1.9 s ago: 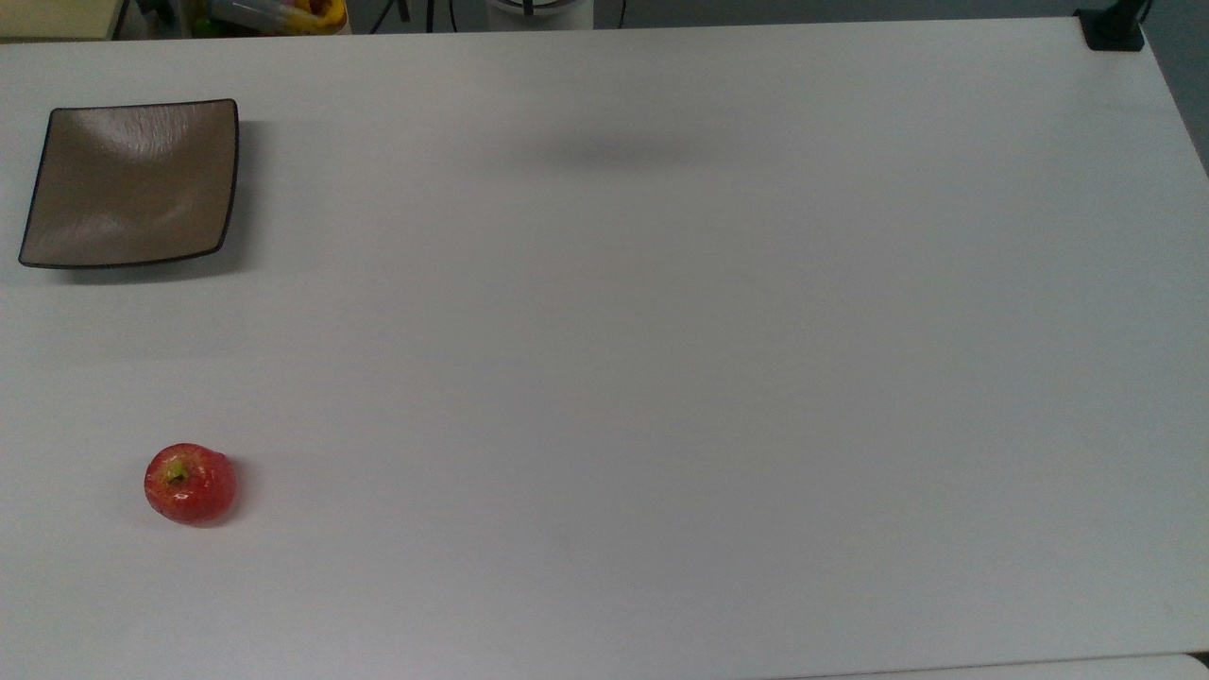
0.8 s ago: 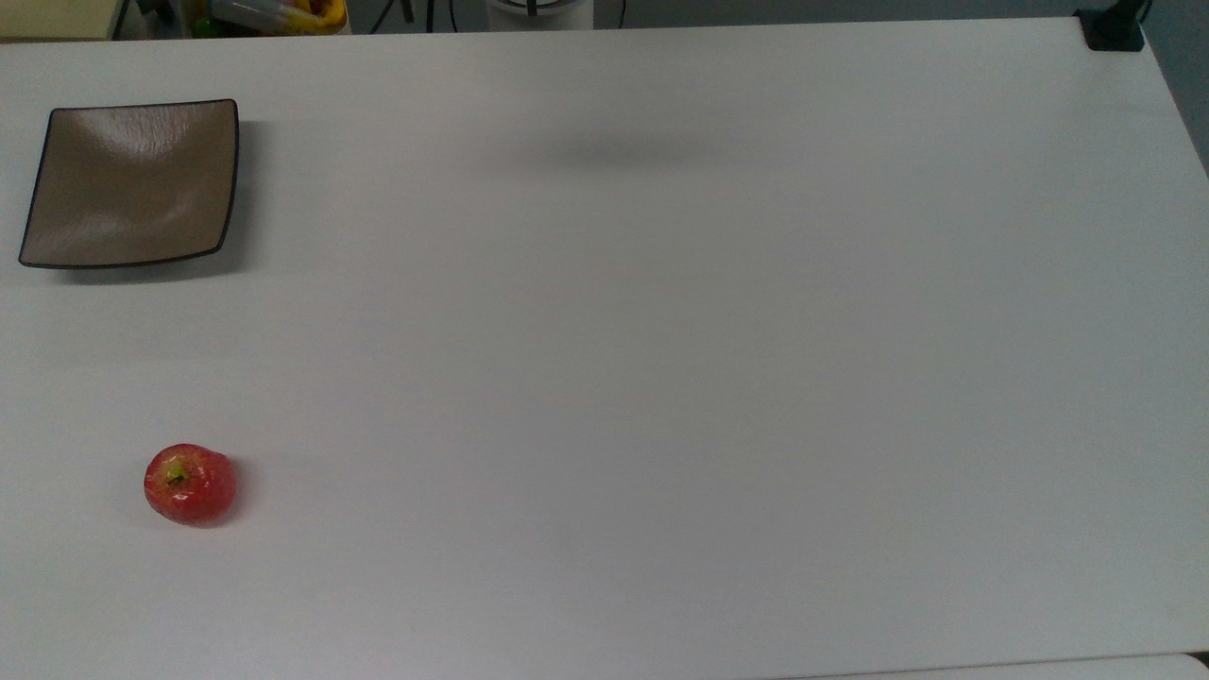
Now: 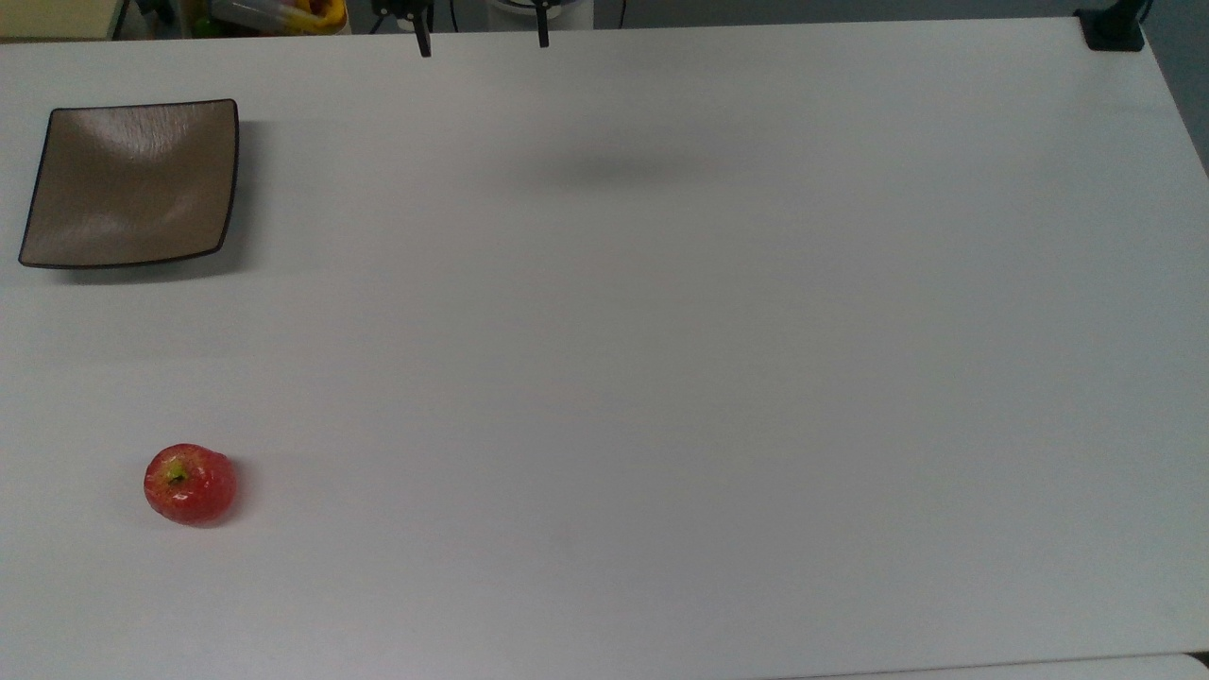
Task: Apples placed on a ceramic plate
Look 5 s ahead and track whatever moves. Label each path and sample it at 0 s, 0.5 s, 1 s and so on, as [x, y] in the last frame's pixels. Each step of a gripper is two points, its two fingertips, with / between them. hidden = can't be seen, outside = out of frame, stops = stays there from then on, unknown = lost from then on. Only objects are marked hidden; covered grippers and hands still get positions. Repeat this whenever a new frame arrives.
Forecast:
red apple: [189, 484] [189, 484] [189, 484] [189, 484] [189, 484] [189, 484] [191, 484] [196, 484] [195, 486] [176, 484] [117, 410]
black two-finger gripper: [425, 55]/[544, 45] [328, 141]/[453, 144] [206, 250]/[329, 266] [115, 357]/[232, 384] [97, 437]/[205, 467] [113, 468]/[214, 498] [134, 480]/[231, 509] [147, 488]/[240, 515] [150, 494]/[237, 518] [131, 492]/[218, 516] [70, 420]/[168, 448]

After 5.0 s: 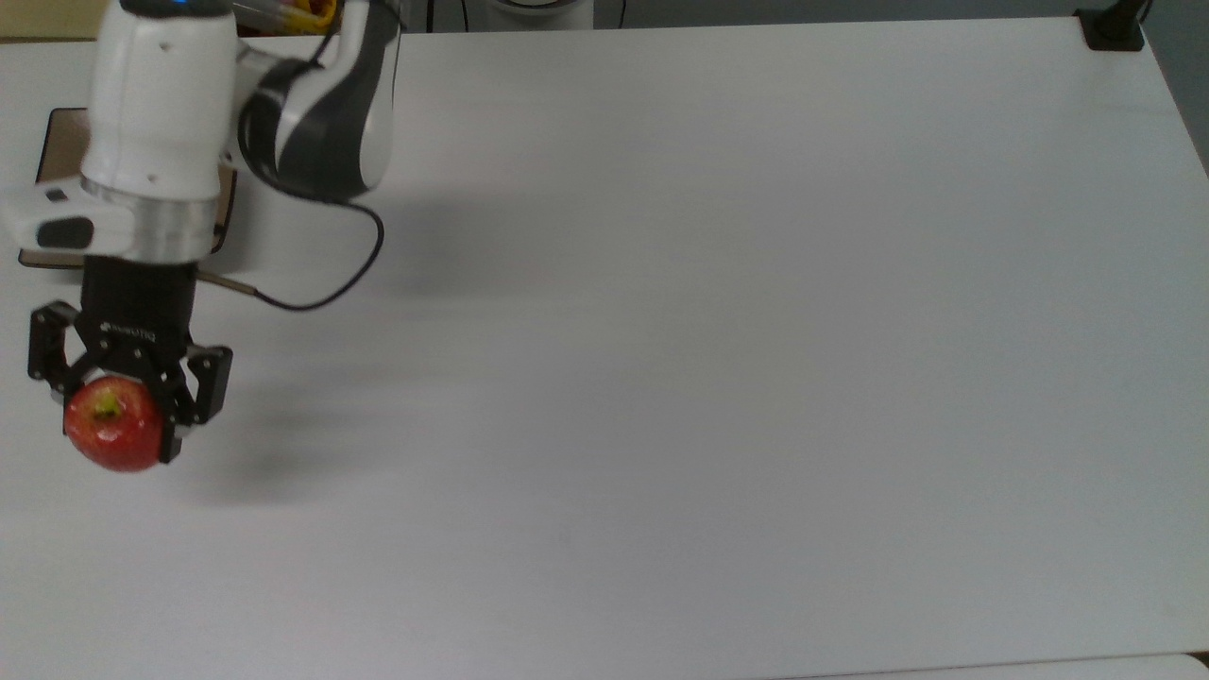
red apple: [115, 423] [141, 260] [222, 109] [162, 77] [120, 115] [116, 168] [134, 189] [131, 182] stops
black two-finger gripper: [68, 433]/[166, 461] [94, 271]/[198, 297] [180, 137]/[280, 131] [127, 108]/[216, 90] [87, 142]/[171, 125] [82, 191]/[164, 179] [90, 211]/[180, 197] [85, 206]/[182, 191] [62, 148]/[167, 133] outside outside

